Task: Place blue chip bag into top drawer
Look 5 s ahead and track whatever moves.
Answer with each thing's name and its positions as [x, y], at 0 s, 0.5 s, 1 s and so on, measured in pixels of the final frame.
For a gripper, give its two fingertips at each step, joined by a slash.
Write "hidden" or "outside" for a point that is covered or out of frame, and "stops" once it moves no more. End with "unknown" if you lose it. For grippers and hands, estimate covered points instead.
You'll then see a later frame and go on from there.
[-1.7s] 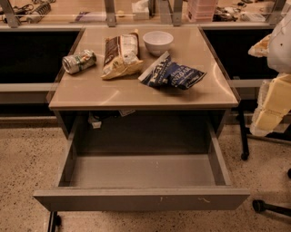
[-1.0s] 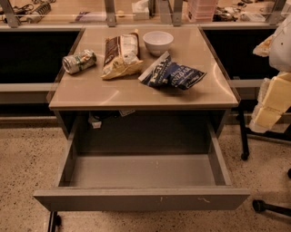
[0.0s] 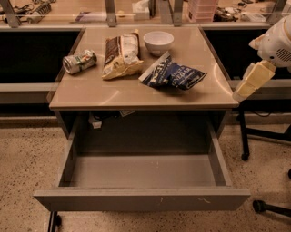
robot gripper with yellow fingers: [236, 98]/[250, 44] [235, 99]/[251, 46] [223, 90]/[245, 45] [205, 77]/[233, 39] [193, 70]/[220, 37] [186, 68]/[208, 41] [179, 68]/[195, 48] [174, 73]/[188, 52] [164, 86]/[183, 56] [166, 92]/[181, 65] [167, 92]/[179, 70]

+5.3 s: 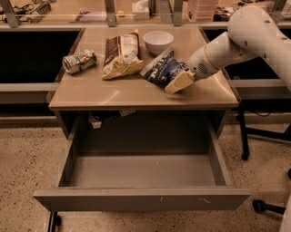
blue chip bag: [169, 71] [169, 71] [168, 72] [169, 75] [168, 80] [167, 86] [165, 92] [167, 108] [169, 123] [168, 138] [165, 148]
robot gripper with yellow fingers: [167, 90]/[177, 71] [168, 88]/[176, 74] [170, 85]/[174, 76] [171, 88]/[176, 79] [173, 94]/[177, 83] [174, 101]/[178, 89] [175, 108]/[179, 94] [175, 123]/[179, 109] [174, 138]/[179, 124] [172, 152]/[177, 139] [169, 161]/[174, 149]

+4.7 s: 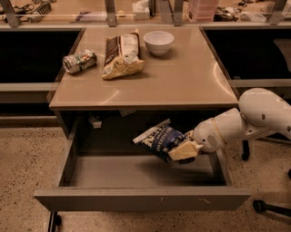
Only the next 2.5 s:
blue chip bag: [166, 143] [165, 151] [164, 154] [164, 154] [165, 156] [166, 158]
robot gripper with yellow fingers: [170, 156]/[175, 144] [168, 163]/[173, 151] [167, 166]/[172, 154] [166, 167]/[172, 154] [166, 172]/[175, 150] [167, 176]/[179, 146]

